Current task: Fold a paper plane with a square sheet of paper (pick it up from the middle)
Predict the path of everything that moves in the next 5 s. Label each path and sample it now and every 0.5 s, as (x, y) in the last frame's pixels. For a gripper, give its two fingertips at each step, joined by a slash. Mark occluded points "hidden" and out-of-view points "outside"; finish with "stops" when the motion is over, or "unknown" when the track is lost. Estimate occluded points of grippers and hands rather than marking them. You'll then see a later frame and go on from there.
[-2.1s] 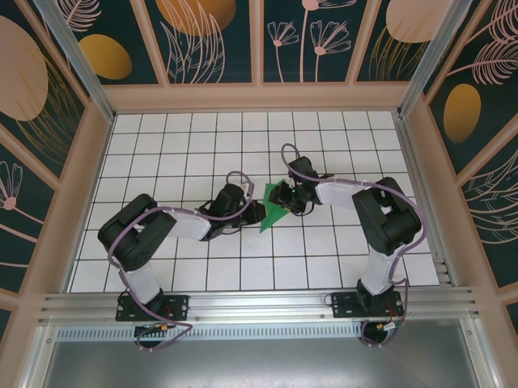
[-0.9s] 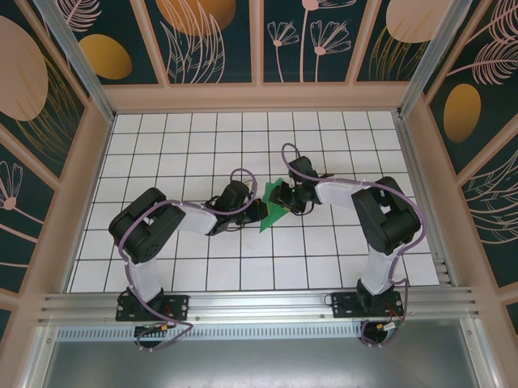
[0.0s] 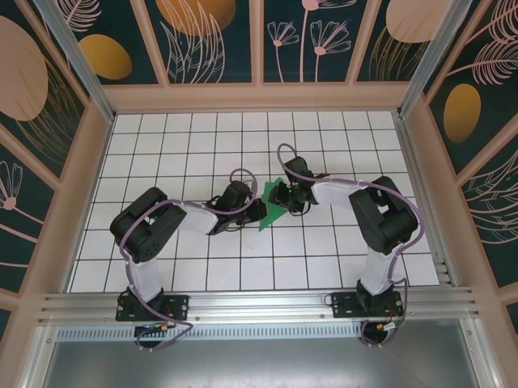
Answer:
robot's right gripper: (274, 204)/(284, 208) (274, 202)/(283, 206) (277, 199)/(278, 200) (272, 203)/(273, 203) (270, 203)/(272, 204) (269, 199)/(271, 199) (270, 202)/(271, 202) (276, 198)/(277, 198) (270, 199)/(271, 199) (285, 184)/(286, 185) (272, 185)/(273, 186)

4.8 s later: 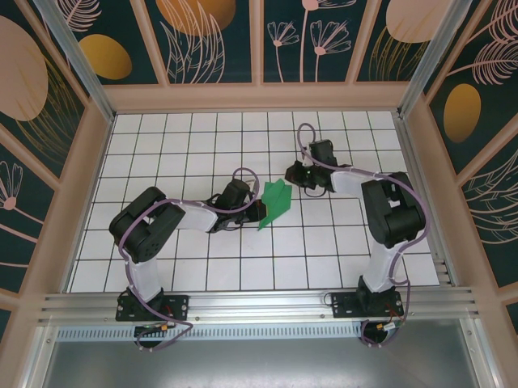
robot's left gripper: (265, 212)/(265, 212) (265, 212)/(265, 212) (265, 212)/(265, 212) (265, 212)/(265, 212) (261, 206)/(265, 205) (266, 220)/(270, 218) (264, 220)/(267, 218) (265, 219)/(269, 217) (266, 218)/(270, 217) (265, 219)/(269, 219) (262, 224)/(263, 224)
robot's right gripper: (286, 176)/(287, 177) (276, 190)/(276, 190) (293, 175)/(293, 175) (268, 196)/(268, 196) (270, 200)/(270, 200) stops

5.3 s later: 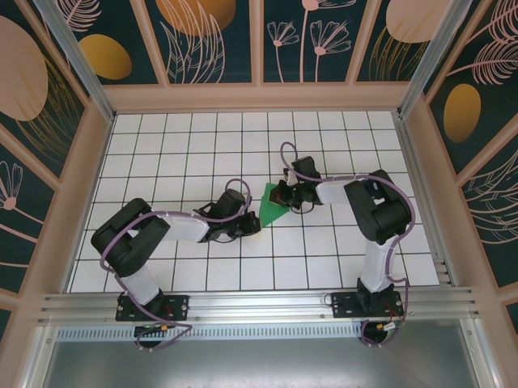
robot's left gripper: (259, 228)/(260, 228) (256, 229)/(257, 229) (259, 224)/(259, 224) (259, 224)/(260, 224) (260, 224)/(260, 224) (260, 224)/(260, 224) (260, 224)/(260, 224) (260, 224)/(261, 224) (269, 205)/(271, 205) (268, 210)/(269, 210) (268, 210)/(268, 210)
robot's right gripper: (270, 200)/(271, 200) (270, 200)/(270, 200) (270, 200)/(270, 200) (270, 198)/(270, 198) (262, 213)/(263, 213) (267, 212)/(268, 212) (276, 202)/(276, 202) (280, 195)/(280, 195) (278, 196)/(279, 196) (275, 197)/(275, 197) (273, 198)/(273, 198)

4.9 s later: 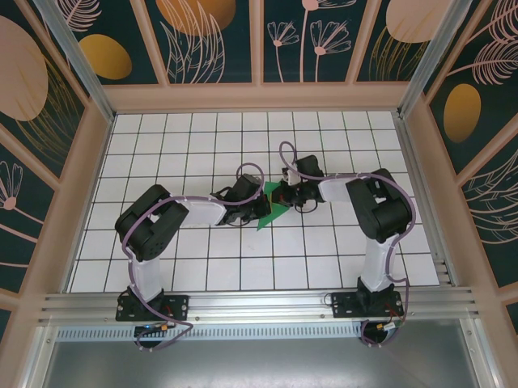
green folded paper: (274, 200) (275, 200) (275, 200) (273, 203) (272, 203) (271, 203) (271, 198) (269, 178) (266, 175) (263, 176) (260, 178)
robot's left gripper: (268, 210)/(268, 210) (266, 212)/(267, 212) (266, 212)/(267, 212) (260, 205)/(270, 202) (245, 205)/(260, 199) (235, 206)/(257, 197) (232, 210)/(253, 200) (253, 193)/(266, 184) (251, 194)/(264, 184) (258, 188)/(264, 183) (260, 186)/(260, 186)
robot's right gripper: (271, 200)/(272, 200) (280, 187)/(280, 188) (294, 170)/(295, 170) (281, 182)/(288, 185) (275, 194)/(283, 199) (267, 193)/(272, 196) (266, 197)/(267, 198) (266, 174)/(266, 175) (264, 170)/(264, 171) (264, 169)/(264, 171) (265, 171)/(266, 176)

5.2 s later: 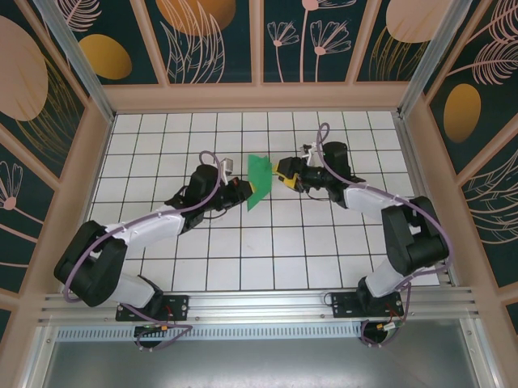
green folded paper: (258, 179) (227, 182) (242, 194) (239, 195) (238, 194) (248, 197) (258, 200) (266, 203) (269, 208) stops
robot's left gripper: (253, 188)/(253, 188) (220, 184)/(222, 184) (240, 196)/(254, 194) (210, 187)/(234, 176) (191, 197)/(215, 183) (194, 200)/(219, 187) (198, 203)/(221, 190) (197, 211)/(220, 198) (215, 209)/(234, 198) (237, 215)/(249, 206) (251, 219)/(262, 209)
robot's right gripper: (273, 169)/(279, 177) (287, 181)/(302, 190) (294, 188)/(310, 198) (254, 195)/(264, 198) (237, 205)/(245, 207) (262, 213)/(271, 212) (254, 198)/(263, 199) (251, 198)/(260, 199) (261, 203)/(270, 205) (274, 209)/(282, 212) (279, 211)/(285, 214)

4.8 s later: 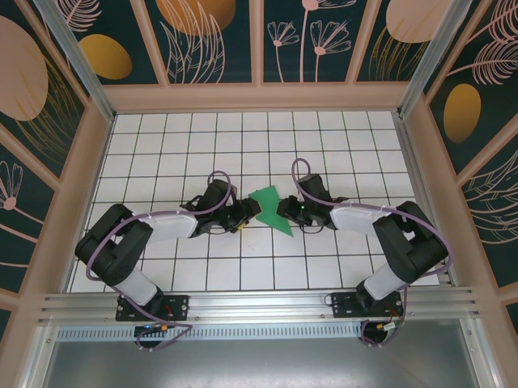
robot's left gripper: (248, 221)/(260, 211) (254, 220)/(263, 211) (256, 219)/(267, 209) (261, 217)/(270, 209) (265, 215)/(269, 212) (268, 213)/(268, 212) (268, 211)/(268, 211) (268, 210)/(269, 209) (267, 209)/(269, 208) (247, 192)/(258, 182) (238, 212)/(246, 203)
robot's right gripper: (279, 211)/(286, 214) (277, 212)/(282, 214) (281, 215)/(285, 217) (284, 214)/(287, 217) (283, 214)/(288, 218) (278, 207)/(293, 207) (277, 226)/(290, 216) (273, 222)/(283, 213) (275, 215)/(277, 213) (274, 214)/(274, 214) (265, 212)/(265, 212)

